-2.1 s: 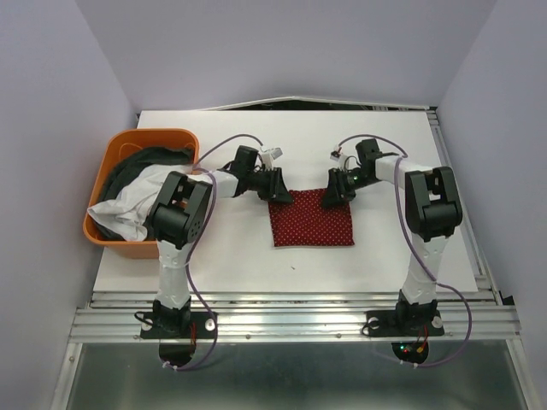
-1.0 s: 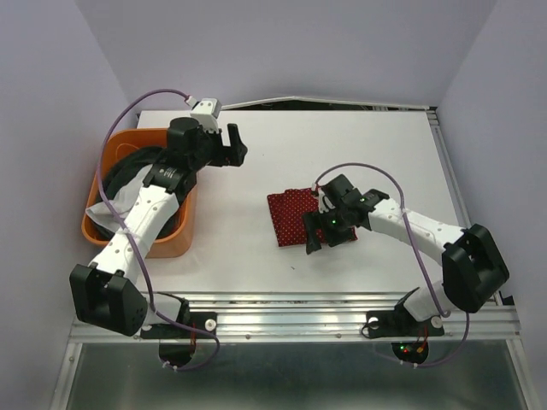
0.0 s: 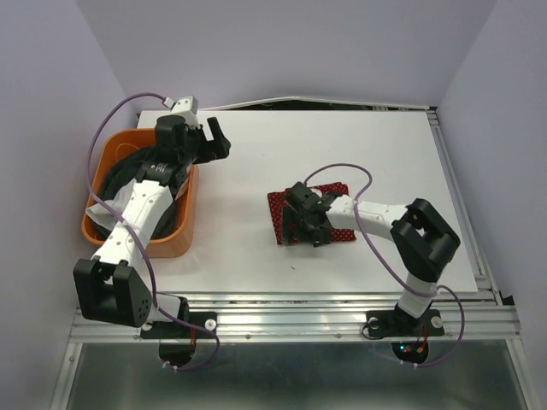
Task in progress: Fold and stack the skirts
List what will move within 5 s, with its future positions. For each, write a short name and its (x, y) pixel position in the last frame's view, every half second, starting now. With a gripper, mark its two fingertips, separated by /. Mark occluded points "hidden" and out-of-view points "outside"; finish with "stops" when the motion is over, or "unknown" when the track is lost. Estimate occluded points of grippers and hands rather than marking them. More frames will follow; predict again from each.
red polka-dot skirt: (312, 214) (327, 186) (351, 157) (365, 141) (368, 133) stops
white skirt: (140, 201) (140, 201) (140, 201) (140, 201) (140, 201) (140, 201) (140, 201) (140, 201) (140, 201) (146, 173) (211, 134)
robot's left gripper: (202, 147)/(228, 143) (202, 146)/(228, 142) (202, 146)/(228, 142) (201, 146)/(227, 143) (201, 147)/(228, 145) (194, 122)/(223, 125) (132, 139)/(164, 145) (131, 181)/(155, 191) (150, 185)/(153, 186) (134, 133)/(134, 133) (184, 65)/(184, 65)
robot's right gripper: (287, 240)/(314, 242) (304, 199)/(329, 205) (331, 171)/(356, 176) (349, 162)/(374, 164) (350, 153)/(374, 154) (355, 145)/(381, 144) (362, 166)/(389, 156) (348, 196)/(368, 187) (345, 199)/(365, 192) (345, 196)/(365, 188) (348, 176)/(370, 167)

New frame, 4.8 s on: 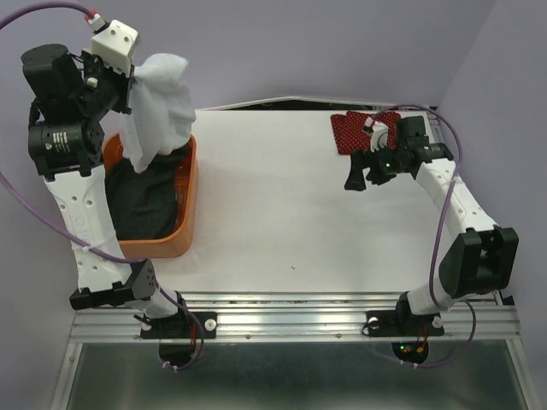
white skirt: (157, 111) (272, 159) (279, 206) (282, 225) stops
robot's left gripper: (134, 77)/(134, 77) (249, 103)/(249, 103) (274, 188)/(275, 189) (260, 158)/(267, 171) (275, 209)/(274, 225) (284, 207)/(281, 222) (282, 211)/(279, 226) (284, 213)/(281, 225) (288, 209)/(285, 221) (294, 208)/(294, 208) (276, 161)/(276, 161)
robot's right gripper: (346, 186)/(366, 178) (351, 177)/(374, 168) (352, 197)/(370, 188) (336, 229)/(345, 226) (329, 230)/(336, 229) (321, 244)/(327, 244) (312, 255)/(319, 254) stops

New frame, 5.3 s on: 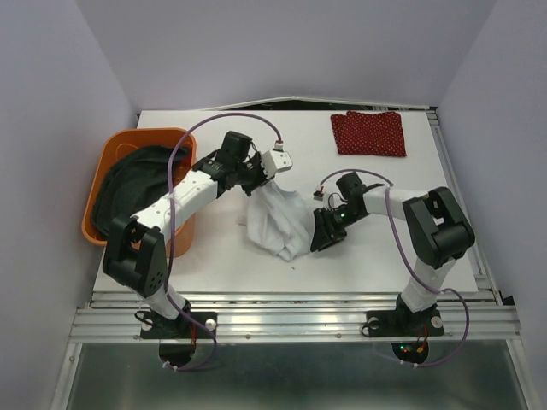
white skirt: (276, 220) (271, 221) (277, 232) (278, 235) (280, 237) (280, 237) (282, 239) (282, 237) (281, 230) (281, 217) (283, 199)
robot's left gripper: (265, 182)/(265, 182) (259, 189)/(259, 189) (272, 211)/(272, 211) (277, 224)/(277, 224) (276, 224)/(276, 224) (276, 227)/(276, 227) (273, 222)/(276, 228) (293, 165)/(298, 173) (296, 206)/(300, 213) (290, 202)/(290, 202) (276, 143)/(276, 143)
robot's right gripper: (313, 250)/(320, 249) (313, 218)/(324, 213) (300, 216)/(307, 215) (297, 223)/(305, 223) (293, 240)/(299, 240) (292, 236)/(301, 234) (298, 248)/(298, 248) (302, 242)/(302, 242) (306, 252)/(306, 252) (310, 251)/(310, 251) (324, 235)/(324, 235)

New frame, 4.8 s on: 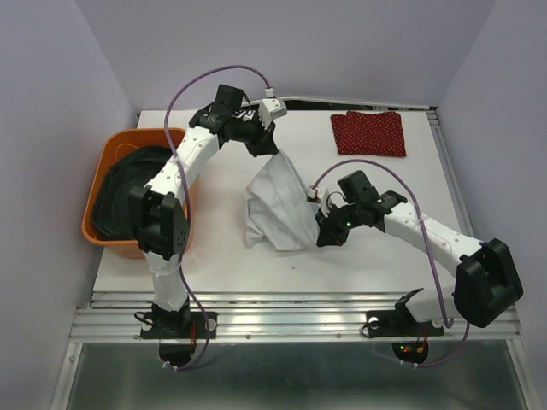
white skirt: (281, 208) (294, 171) (310, 127) (327, 174) (332, 194) (332, 194) (319, 202) (315, 203) (314, 203) (301, 204) (300, 204)
robot's left gripper: (279, 152)/(279, 152) (259, 126)/(259, 126) (249, 91)/(249, 91) (240, 218)/(247, 248) (282, 207)/(289, 223) (302, 219)/(306, 226) (278, 230)/(278, 230) (303, 202)/(305, 211) (345, 233)/(341, 244) (348, 253)/(343, 263) (342, 247)/(339, 255)
robot's right gripper: (317, 244)/(317, 244) (360, 175)/(360, 175) (377, 110)/(377, 110) (382, 238)/(385, 206) (373, 210)/(385, 195) (379, 229)/(390, 220) (388, 220)/(393, 215) (365, 210)/(371, 206) (348, 214)/(352, 213) (340, 220)/(343, 221) (339, 223)/(343, 223)

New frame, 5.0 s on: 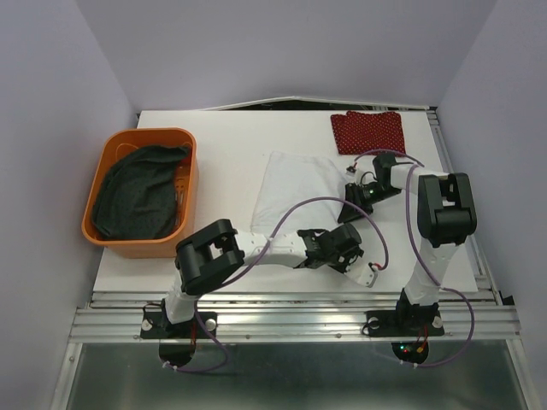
robot's left gripper: (343, 247)/(339, 256) (327, 245)/(327, 246) (344, 253)/(344, 253) (333, 234)/(331, 249) (252, 211)/(260, 216) (245, 209)/(249, 220) (241, 213)/(237, 233) (251, 220)/(242, 238) (252, 224)/(241, 240) (252, 223)/(242, 240) (255, 230)/(243, 246)
robot's right gripper: (339, 223)/(343, 223) (339, 223)/(343, 223) (340, 223)/(343, 223) (337, 215)/(346, 215) (347, 221)/(360, 221) (367, 236)/(373, 217) (358, 272)/(352, 254) (347, 279)/(342, 265) (352, 264)/(346, 250) (349, 265)/(342, 251) (342, 255)/(342, 255)

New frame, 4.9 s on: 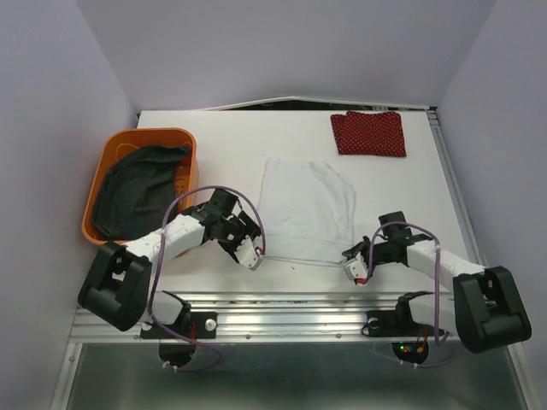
white skirt: (305, 213) (307, 214) (309, 213) (304, 176) (303, 140) (300, 143) (298, 125) (289, 186) (291, 208) (291, 208) (298, 214)
robot's left gripper: (255, 227)/(243, 243) (260, 243)/(247, 257) (261, 248)/(261, 248) (251, 127)/(251, 127) (243, 97)/(243, 97) (258, 110)/(258, 110) (245, 92)/(245, 92) (261, 226)/(261, 226) (277, 221)/(275, 250) (253, 181)/(256, 183) (253, 213)/(254, 214)
robot's right gripper: (342, 256)/(342, 255) (343, 257)/(343, 257) (343, 251)/(343, 251) (348, 134)/(348, 134) (369, 93)/(369, 93) (345, 106)/(345, 106) (343, 91)/(343, 91) (340, 211)/(338, 202) (352, 215)/(350, 187) (318, 210)/(325, 205) (329, 203)/(336, 198)

